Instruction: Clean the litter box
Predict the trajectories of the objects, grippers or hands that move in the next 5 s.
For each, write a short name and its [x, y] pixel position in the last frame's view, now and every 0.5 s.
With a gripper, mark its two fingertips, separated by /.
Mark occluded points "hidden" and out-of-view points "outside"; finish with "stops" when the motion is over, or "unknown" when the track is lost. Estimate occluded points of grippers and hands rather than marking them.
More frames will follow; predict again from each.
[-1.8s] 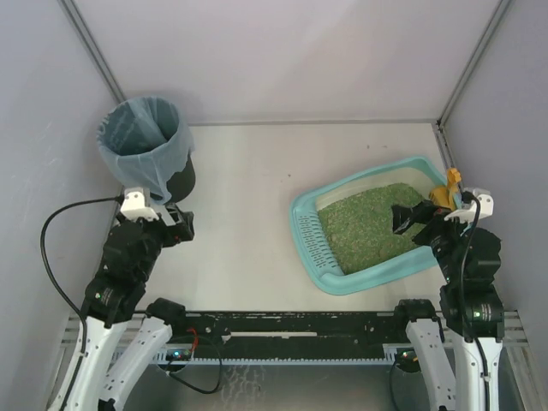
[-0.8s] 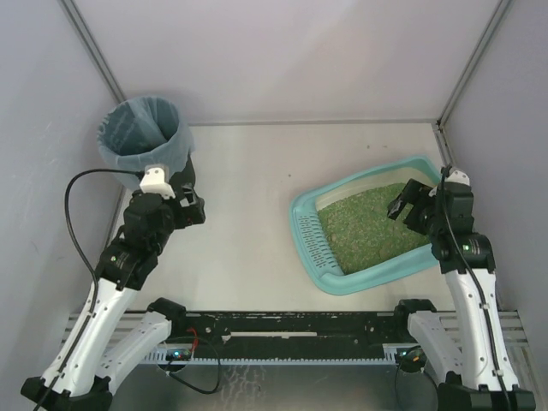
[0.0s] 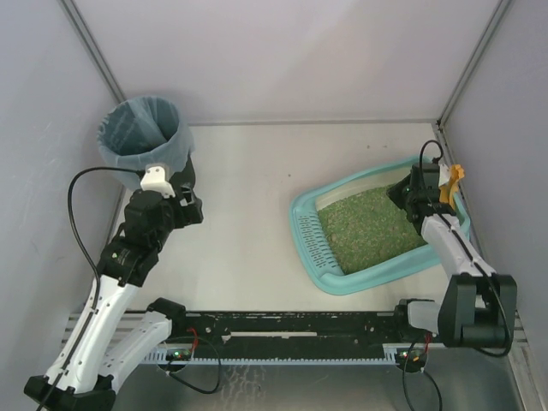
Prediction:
teal litter box: [378, 225] [378, 225] [375, 219] [360, 192] [346, 177] stops
black bin with blue liner: [147, 149] [147, 149] [147, 149] [147, 149] [147, 149] [147, 149] [147, 149] [147, 149] [153, 150] [200, 149] [226, 147]
orange litter scoop: [447, 190] [445, 193] [441, 186] [415, 148] [375, 123] stops
robot's left gripper: [170, 205]/[200, 201] [166, 204]/[194, 199] [164, 201]/[192, 195] [163, 198]/[189, 192] [162, 197]/[188, 191] [154, 194]/[180, 186] [139, 134]/[168, 125] [158, 136]/[182, 133] [186, 132]/[188, 132] [233, 136]/[233, 136] [252, 132]/[259, 134]
robot's right gripper: [391, 189]/[391, 189] [394, 182]/[394, 182] [387, 171]/[387, 171] [356, 144]/[356, 144] [316, 139]/[316, 139] [340, 139]/[340, 139] [337, 193]/[343, 193] [347, 219]/[354, 219] [348, 227]/[355, 227] [348, 229]/[355, 228] [353, 227]/[363, 228]

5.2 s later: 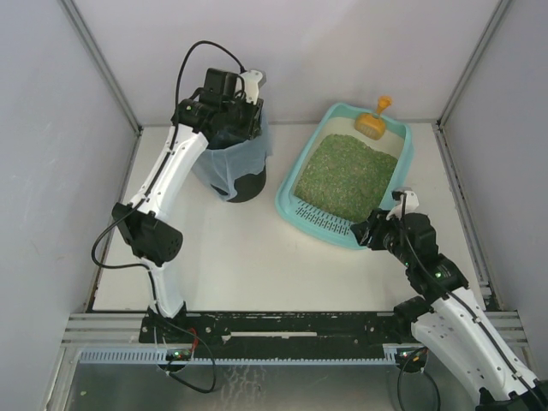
teal litter box: [345, 176] [345, 176] [345, 176] [345, 176] [345, 176] [345, 176] [342, 182] [335, 194] [325, 213] stops
orange litter scoop: [373, 122] [373, 122] [373, 122] [373, 122] [373, 122] [373, 122] [369, 126] [361, 134] [346, 148] [342, 151] [342, 151]
robot's left gripper: [252, 130]/[260, 133] [242, 129]/[250, 132] [236, 117]/[260, 125] [185, 135]/[212, 134] [167, 162]/[198, 159] [166, 166]/[197, 162] [166, 165]/[197, 162] [166, 165]/[197, 162] [167, 166]/[197, 162] [168, 168]/[197, 164] [163, 189]/[193, 183]
robot's right gripper: [353, 226]/[364, 226] [348, 230]/[359, 229] [336, 224]/[350, 221] [317, 202]/[334, 199] [306, 192]/[321, 192] [293, 201]/[304, 200] [296, 205]/[304, 204] [288, 225]/[295, 222] [281, 258]/[290, 252] [312, 221]/[329, 216] [355, 153]/[381, 157]

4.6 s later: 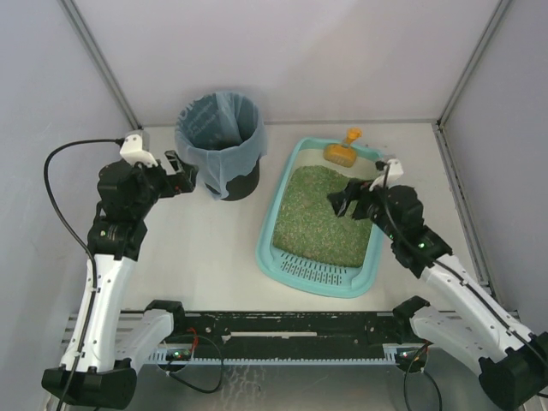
orange litter scoop: [342, 151] [342, 151] [342, 150] [342, 149] [339, 160] [331, 190] [325, 212] [325, 218] stops
robot's left gripper: [167, 171]/[197, 167] [161, 194]/[190, 188] [159, 194]/[188, 188] [157, 195]/[185, 188] [160, 191]/[188, 184] [198, 188]/[224, 193] [257, 187]/[266, 216] [305, 191]/[301, 210] [315, 204]/[308, 222] [320, 205]/[312, 222] [322, 213]/[315, 228]
robot's right gripper: [331, 194]/[353, 191] [350, 147]/[377, 152] [343, 132]/[366, 138] [350, 129]/[361, 130] [351, 123]/[363, 122] [339, 175]/[349, 168] [334, 204]/[341, 192] [332, 222]/[338, 209] [331, 222]/[338, 209] [325, 225]/[331, 211] [326, 225]/[332, 210]

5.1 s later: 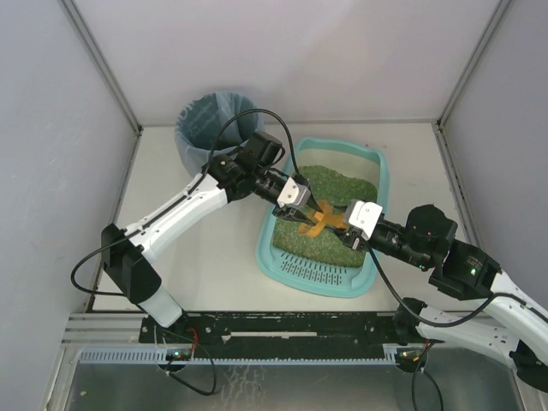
orange litter scoop: [322, 220] [323, 209] [326, 197] [331, 186] [330, 191] [328, 195] [327, 201] [327, 205] [328, 204] [338, 196] [345, 193]
robot's left gripper: [322, 215]/[316, 227] [319, 218]/[319, 218] [322, 196]/[322, 198] [328, 185]/[328, 186] [327, 189]/[328, 191] [325, 193]/[325, 194] [325, 199]/[325, 201] [325, 201]/[326, 202] [324, 198]/[326, 203] [287, 173]/[309, 200] [237, 188]/[266, 197]
robot's right gripper: [326, 224]/[332, 210] [325, 222]/[332, 208] [341, 188]/[373, 171] [355, 176]/[381, 172] [343, 171]/[362, 168] [333, 178]/[344, 176] [337, 178]/[349, 177] [329, 186]/[338, 184] [332, 186]/[335, 185] [343, 180]/[347, 179] [354, 175]/[358, 175]

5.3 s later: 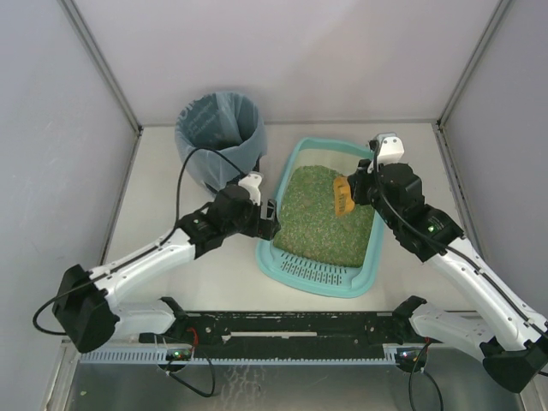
teal litter box: [324, 218] [329, 218] [337, 218] stops
orange litter scoop: [348, 193] [350, 196] [359, 202] [368, 212] [369, 222] [363, 219] [362, 216] [357, 214] [343, 213] [337, 217] [337, 223]
grey-green litter clump: hidden hidden hidden hidden hidden hidden hidden [339, 216] [333, 216] [327, 222] [325, 230]
robot's left gripper: [255, 220]/[280, 227] [267, 234]/[286, 242] [276, 241]/[294, 251] [226, 199]/[256, 206] [183, 189]/[219, 192] [184, 176]/[221, 179] [194, 176]/[230, 180] stops
robot's right gripper: [353, 177]/[357, 176] [354, 181]/[358, 181] [364, 182]/[368, 182] [365, 189]/[369, 189] [362, 196]/[366, 196] [356, 195]/[360, 195] [361, 192]/[364, 192] [365, 193]/[368, 194] [347, 195]/[349, 196] [347, 201]/[349, 202] [352, 208]/[354, 209]

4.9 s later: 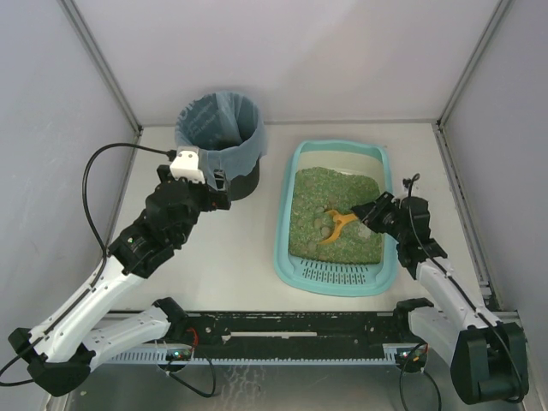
orange litter scoop: [337, 224] [338, 215] [338, 207] [339, 200] [348, 195] [356, 190] [350, 191] [346, 192] [332, 170] [312, 145] [266, 116]
grey-green litter clump: [325, 231] [323, 222] [321, 212] [322, 203] [329, 198] [336, 194] [335, 194] [330, 187] [323, 164] [310, 138] [265, 109]
robot's left gripper: [192, 177]/[228, 180] [195, 178]/[230, 181] [191, 177]/[226, 179] [189, 177]/[224, 178] [177, 176]/[213, 174] [168, 176]/[201, 168] [169, 174]/[201, 167] [167, 175]/[199, 167] [160, 175]/[192, 166] [153, 179]/[185, 167] [151, 179]/[183, 167]
robot's right gripper: [352, 208]/[354, 209] [360, 200]/[361, 201] [363, 191]/[364, 192] [367, 187]/[368, 188] [383, 186]/[384, 188] [392, 185]/[392, 187] [381, 187]/[381, 189] [383, 187]/[383, 189] [378, 176]/[378, 178] [353, 139]/[353, 141] [295, 101]/[296, 103]

